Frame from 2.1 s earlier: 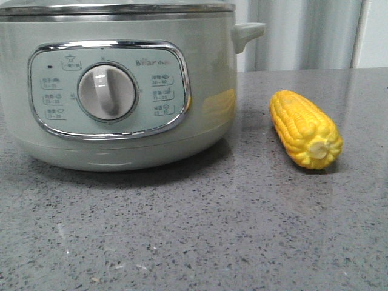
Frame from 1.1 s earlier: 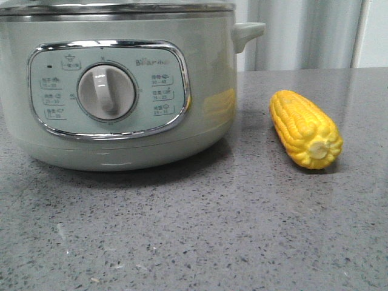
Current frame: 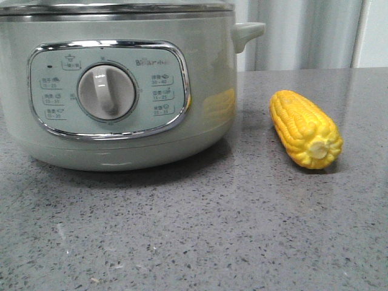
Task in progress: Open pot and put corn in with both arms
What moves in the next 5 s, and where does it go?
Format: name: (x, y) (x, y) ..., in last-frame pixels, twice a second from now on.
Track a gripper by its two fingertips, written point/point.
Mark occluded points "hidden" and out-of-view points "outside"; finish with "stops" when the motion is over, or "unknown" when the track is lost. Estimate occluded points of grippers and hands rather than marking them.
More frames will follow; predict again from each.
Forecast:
glass pot lid with metal rim: (115, 7) hidden hidden hidden hidden hidden hidden hidden (8, 142) (9, 143) (9, 145)

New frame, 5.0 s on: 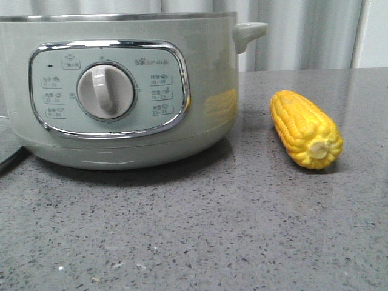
yellow corn cob: (305, 129) (305, 129) (305, 129) (305, 129) hidden hidden hidden (153, 7) hidden hidden hidden
right gripper: outside outside (318, 79)/(366, 92) (293, 105)/(339, 118) outside outside outside (130, 1)/(175, 3) (121, 0)/(166, 3) outside outside

